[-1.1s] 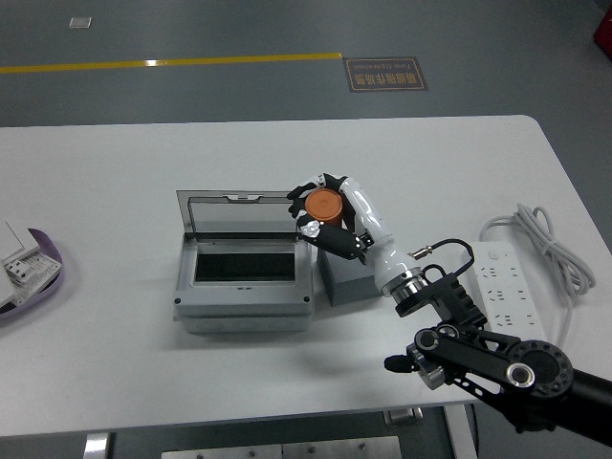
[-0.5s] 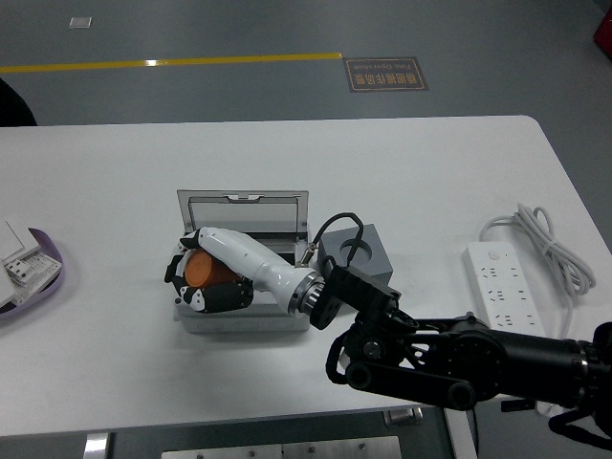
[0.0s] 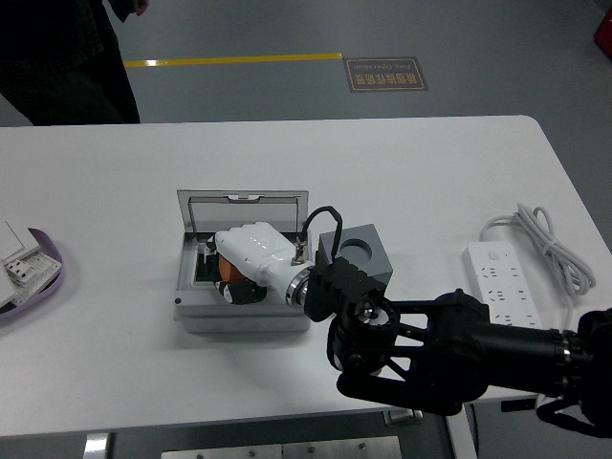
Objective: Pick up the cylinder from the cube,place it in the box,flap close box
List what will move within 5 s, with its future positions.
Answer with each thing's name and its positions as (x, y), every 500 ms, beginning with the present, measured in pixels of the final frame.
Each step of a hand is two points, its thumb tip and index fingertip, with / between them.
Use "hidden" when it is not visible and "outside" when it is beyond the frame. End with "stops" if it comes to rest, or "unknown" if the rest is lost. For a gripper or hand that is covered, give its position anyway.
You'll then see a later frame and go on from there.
transparent box lid: (244, 214) (244, 214) (244, 214) (244, 214) (243, 216) (243, 227) (246, 257) stops
white and black robot hand: (216, 283) (212, 278) (195, 283) (177, 270) (206, 208) (221, 247) (220, 268) (281, 185) (344, 159) (390, 173) (399, 176)
human hand on the left: outside outside (195, 140)/(191, 159) (216, 190)/(181, 235) (213, 191)/(181, 237) (213, 193)/(179, 238) (201, 181)/(167, 221) (174, 137)/(153, 171) outside outside outside
human hand on the right: (137, 11)/(141, 13) (266, 69)/(271, 78) (297, 160)/(310, 184) (285, 192)/(312, 238) (282, 192)/(312, 238) (284, 195)/(314, 238) (282, 191)/(311, 220) (162, 139)/(174, 146) outside outside outside

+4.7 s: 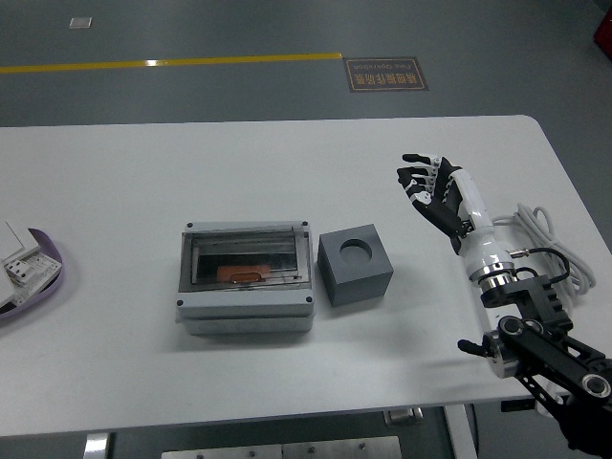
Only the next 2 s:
white and black robot hand: (400, 176) (399, 176) (406, 177) (410, 176) (413, 174)

